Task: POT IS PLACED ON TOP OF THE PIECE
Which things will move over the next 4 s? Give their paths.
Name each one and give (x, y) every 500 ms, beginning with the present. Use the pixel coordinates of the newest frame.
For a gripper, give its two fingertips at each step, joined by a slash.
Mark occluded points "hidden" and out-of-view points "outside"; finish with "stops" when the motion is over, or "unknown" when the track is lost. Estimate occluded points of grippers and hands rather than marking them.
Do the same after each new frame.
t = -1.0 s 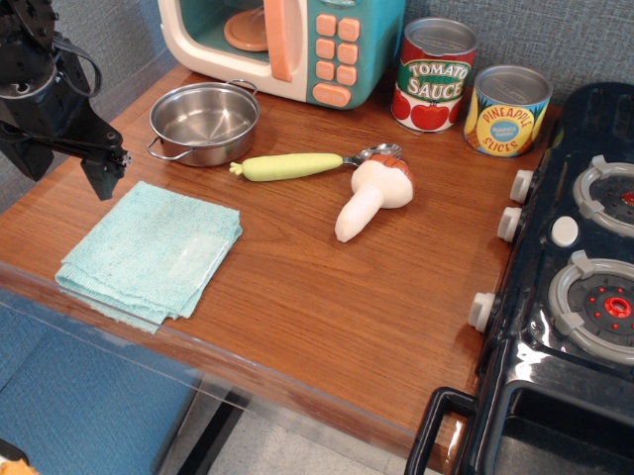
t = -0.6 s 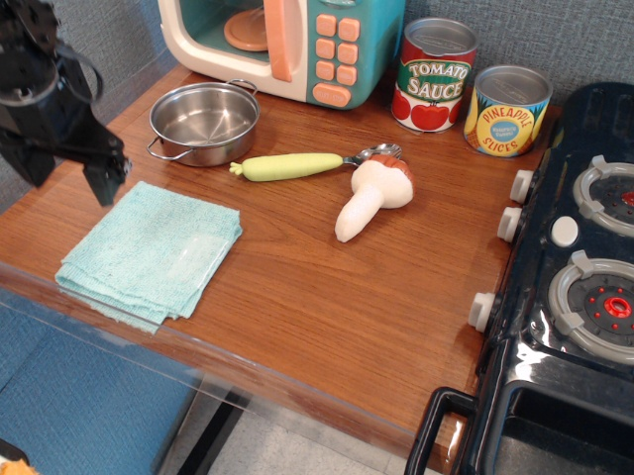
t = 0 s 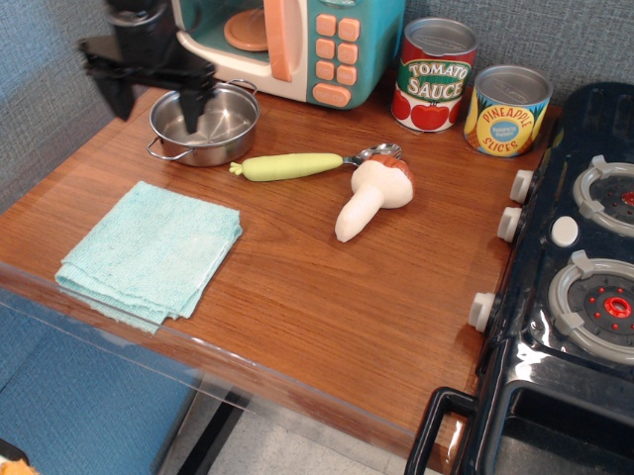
small steel pot: (204, 124) (204, 124) (204, 124) (171, 128) (103, 132) (90, 217) (111, 240) (116, 243) (117, 240)
black robot gripper: (124, 120)/(191, 133) (188, 121)/(250, 132) (217, 143)/(266, 155) (210, 138)/(229, 142) (151, 135)/(162, 138) (141, 228)/(153, 232) (162, 258)/(174, 263) (151, 250)/(183, 261) (125, 227)/(190, 249)

